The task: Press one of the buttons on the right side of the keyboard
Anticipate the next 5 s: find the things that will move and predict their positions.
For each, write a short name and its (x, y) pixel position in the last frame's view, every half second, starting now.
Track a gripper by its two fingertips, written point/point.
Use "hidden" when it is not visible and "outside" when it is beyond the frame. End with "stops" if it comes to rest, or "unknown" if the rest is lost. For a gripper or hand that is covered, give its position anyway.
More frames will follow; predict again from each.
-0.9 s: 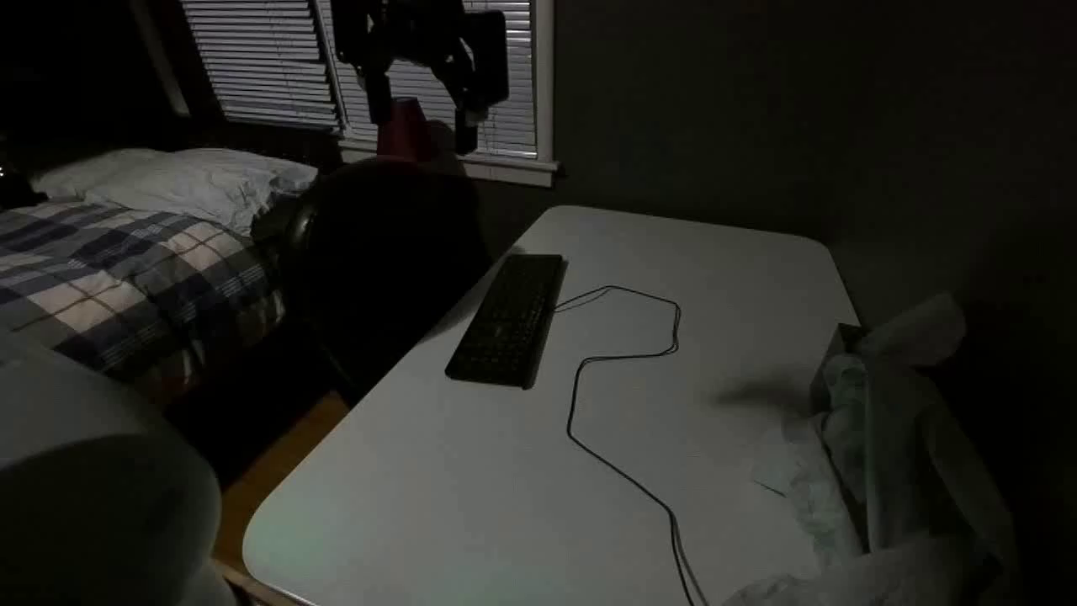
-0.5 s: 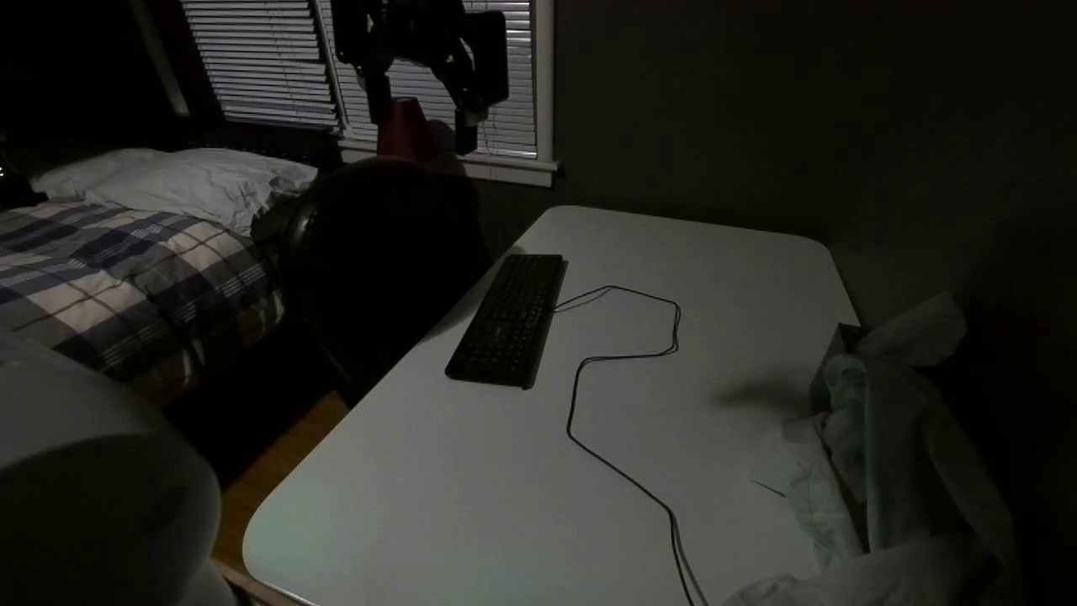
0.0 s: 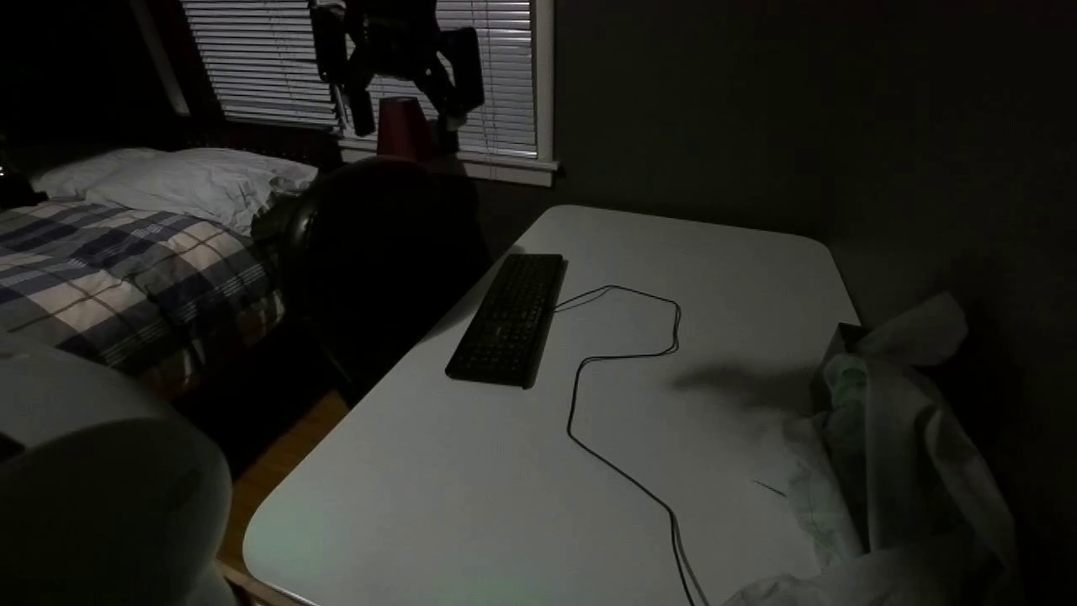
gripper: (452, 158)/(375, 141) (436, 224)/(394, 216) (415, 270)/(411, 269) (429, 303)/(428, 303) (433, 310)/(433, 310) (445, 314)/(445, 314) (451, 328)/(450, 328) (463, 340)/(463, 340) (470, 347)/(470, 347) (471, 348)/(470, 348) (472, 337)/(470, 337)

